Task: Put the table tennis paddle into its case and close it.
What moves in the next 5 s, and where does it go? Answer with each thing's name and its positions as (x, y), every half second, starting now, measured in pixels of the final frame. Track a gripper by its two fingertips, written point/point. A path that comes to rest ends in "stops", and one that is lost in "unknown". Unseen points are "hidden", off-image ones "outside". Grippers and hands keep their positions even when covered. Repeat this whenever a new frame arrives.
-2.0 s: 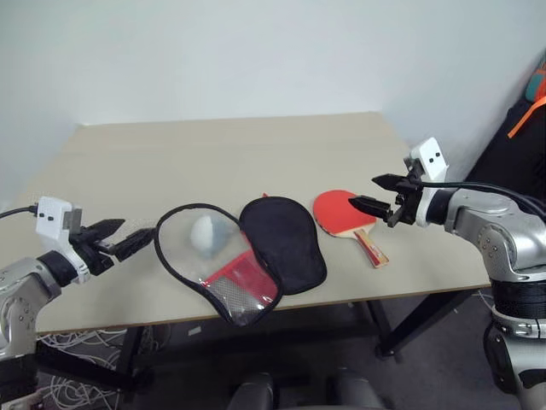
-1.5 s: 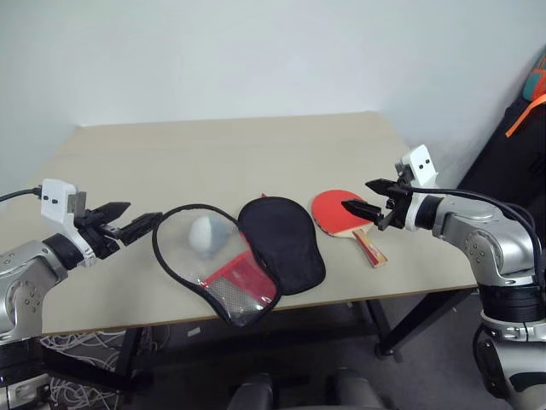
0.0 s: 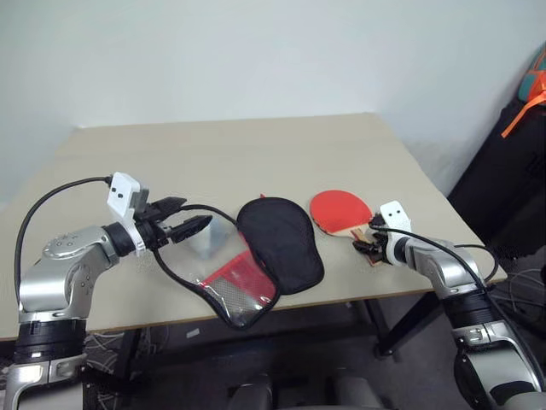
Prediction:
red table tennis paddle: (347, 221) (348, 218) (312, 220) (281, 227) (276, 228) stops
red and black paddle case: (240, 256) (240, 256) (240, 256) (240, 256) (239, 255) (237, 253) (240, 251) (257, 246) (275, 240) stops
left gripper: (188, 199)/(213, 216) (189, 199)/(214, 216) (191, 203)/(216, 220) (193, 206)/(218, 223) (185, 203)/(208, 218) (169, 196)/(190, 208) (157, 201)/(172, 206) (208, 217)/(220, 221) (259, 233)/(268, 235) (269, 260)/(277, 263) (275, 277)/(280, 281)
right gripper: (369, 224)/(352, 243) (367, 228)/(357, 236) (332, 231)/(322, 240) (301, 238)/(292, 247) (311, 225)/(296, 235) (339, 201)/(316, 212) (370, 177)/(343, 187) (374, 174)/(347, 184) (378, 171)/(351, 181) (373, 178)/(345, 187) (366, 180)/(339, 189)

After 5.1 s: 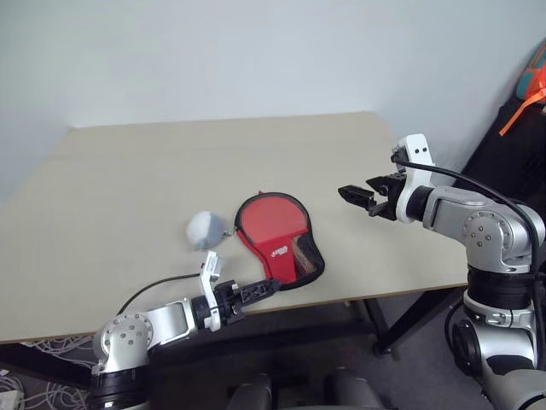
red table tennis paddle: (276, 228) (278, 228) (279, 228) (278, 228) (279, 228) (281, 229) (288, 235) (292, 252) (288, 266) (283, 266) (282, 266)
red and black paddle case: (278, 239) (281, 239) (281, 239) (281, 239) (282, 239) (284, 240) (292, 247) (297, 265) (288, 279) stops
blue and white plush keychain: (206, 231) (206, 231) (206, 231) (206, 231) (206, 231) (206, 231) (206, 231) (223, 230) stops
left gripper: (276, 280)/(282, 284) (281, 273)/(287, 277) (281, 269)/(287, 272) (279, 268)/(285, 272) (280, 269)/(285, 272) (283, 271)/(288, 274) (296, 278)/(301, 283) (299, 300)/(303, 304) (279, 321)/(284, 326) (263, 319)/(270, 326) (231, 264)/(247, 270)
right gripper: (365, 180)/(338, 190) (360, 185)/(332, 194) (358, 185)/(331, 193) (357, 185)/(329, 193) (356, 185)/(328, 193) (355, 186)/(327, 193) (350, 186)/(322, 192) (345, 186)/(317, 192) (344, 186)/(316, 191) (340, 186)/(312, 193) (328, 192)/(307, 198)

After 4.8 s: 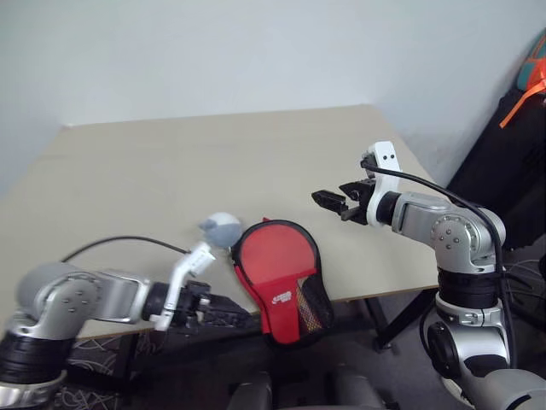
blue and white plush keychain: (222, 230) (222, 230) (226, 233) (230, 237) (228, 243) (223, 232) (228, 211) (243, 199) (276, 195) (296, 213) (295, 226)
left gripper: (249, 313)/(258, 321) (204, 189)/(229, 192) (217, 206)/(240, 211) (231, 223)/(250, 229) (234, 238)/(250, 243) (224, 228)/(239, 232) (226, 208)/(241, 212) (241, 197)/(255, 200) (274, 194)/(286, 198) (295, 212)/(305, 220) (296, 224)/(308, 238)
right gripper: (339, 187)/(311, 195) (312, 199)/(300, 202) (298, 219)/(288, 223) (284, 239)/(276, 244) (283, 243)/(275, 248) (283, 243)/(276, 248) (282, 244)/(274, 248) (282, 244)/(274, 249) (283, 244)/(275, 248) (285, 243)/(277, 248) (321, 233)/(309, 248)

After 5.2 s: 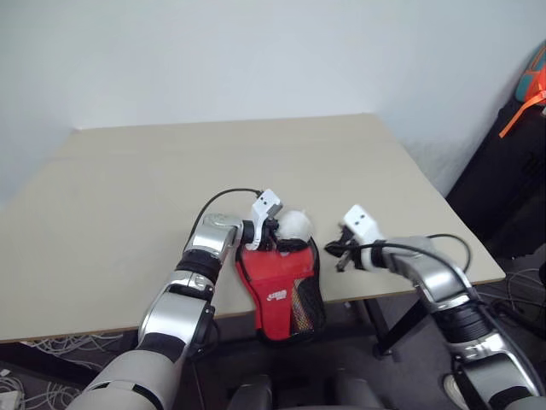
red table tennis paddle: (279, 268) (284, 289) stops
red and black paddle case: (280, 282) (282, 302) stops
blue and white plush keychain: (293, 230) (293, 234) (286, 237) (282, 235) (284, 235) (293, 238) (301, 238) stops
left gripper: (295, 228)/(308, 244) (291, 228)/(302, 238) (284, 231)/(294, 240) (282, 230)/(293, 240) (283, 224)/(297, 238) (272, 222)/(289, 237) (258, 233)/(270, 249) (276, 268)/(279, 275) (281, 268)/(285, 274) (287, 264)/(290, 269) (289, 262)/(292, 267)
right gripper: (339, 227)/(324, 248) (357, 202)/(334, 225) (336, 204)/(314, 226) (336, 205)/(314, 227) (336, 208)/(315, 229) (337, 208)/(315, 230) (335, 206)/(314, 228) (321, 201)/(301, 226) (309, 207)/(290, 232) (302, 220)/(284, 244) (303, 227)/(292, 240)

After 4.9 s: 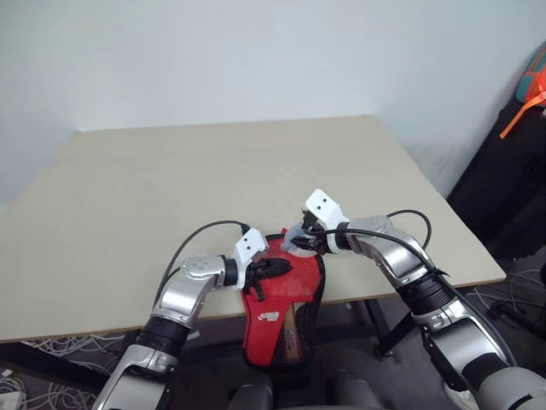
red table tennis paddle: (282, 287) (282, 287) (282, 287) (284, 287) (288, 287) (289, 287) (287, 295) (287, 296) (290, 297) (293, 298) (295, 298)
red and black paddle case: (281, 300) (281, 300) (281, 300) (282, 300) (287, 300) (288, 300) (283, 308) (282, 310) (284, 311) (288, 311) (290, 312)
blue and white plush keychain: (301, 241) (307, 238) (329, 236) (347, 243) (364, 262) (369, 307) (367, 336) (361, 320) (354, 333) (343, 366) (334, 386)
left gripper: (289, 262)/(293, 267) (288, 261)/(292, 266) (288, 260)/(292, 265) (288, 259)/(292, 264) (293, 258)/(296, 263) (293, 258)/(296, 263) (293, 260)/(297, 265) (295, 262)/(298, 267) (298, 264)/(301, 269) (303, 266)/(306, 272) (306, 267)/(309, 273)
right gripper: (302, 227)/(290, 241) (308, 226)/(301, 234) (333, 225)/(325, 232) (348, 231)/(341, 241) (366, 251)/(359, 261) (365, 290)/(363, 306) (361, 317)/(363, 337) (357, 304)/(357, 321) (350, 318)/(349, 335) (339, 352)/(340, 371) (329, 373)/(332, 393)

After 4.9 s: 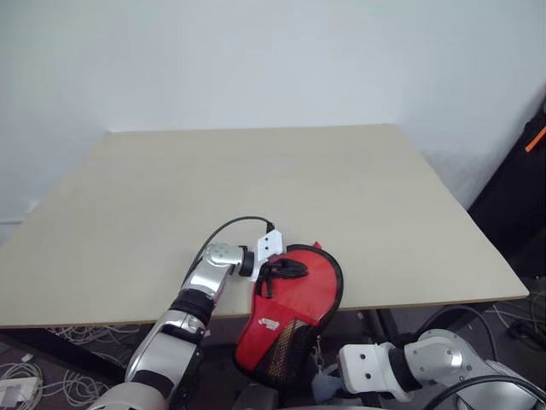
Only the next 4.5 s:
red table tennis paddle: (295, 298) (295, 298) (295, 298) (295, 298) (293, 298) (290, 297) (284, 289) (278, 279) (273, 264) (269, 257)
red and black paddle case: (290, 312) (290, 312) (290, 312) (290, 312) (288, 312) (285, 313) (280, 304) (275, 294) (270, 277) (266, 268)
blue and white plush keychain: (335, 386) (327, 385) (337, 391) hidden hidden (335, 357) (325, 349) (312, 338) (308, 329) (296, 328)
left gripper: (306, 267)/(309, 273) (307, 267)/(310, 273) (308, 266)/(311, 272) (310, 262)/(313, 268) (296, 249)/(300, 254) (273, 229)/(277, 232) (261, 227)/(266, 229) (252, 229)/(257, 231) (246, 231)/(251, 235) (244, 233)/(249, 236)
right gripper: (331, 373)/(334, 393) (322, 372)/(325, 392) (336, 377)/(334, 400) (348, 380)/(355, 407) (343, 311)/(343, 341) (327, 258)/(314, 280) (311, 240)/(298, 253) (295, 231)/(285, 234) (284, 219)/(276, 218) (285, 213)/(280, 217)

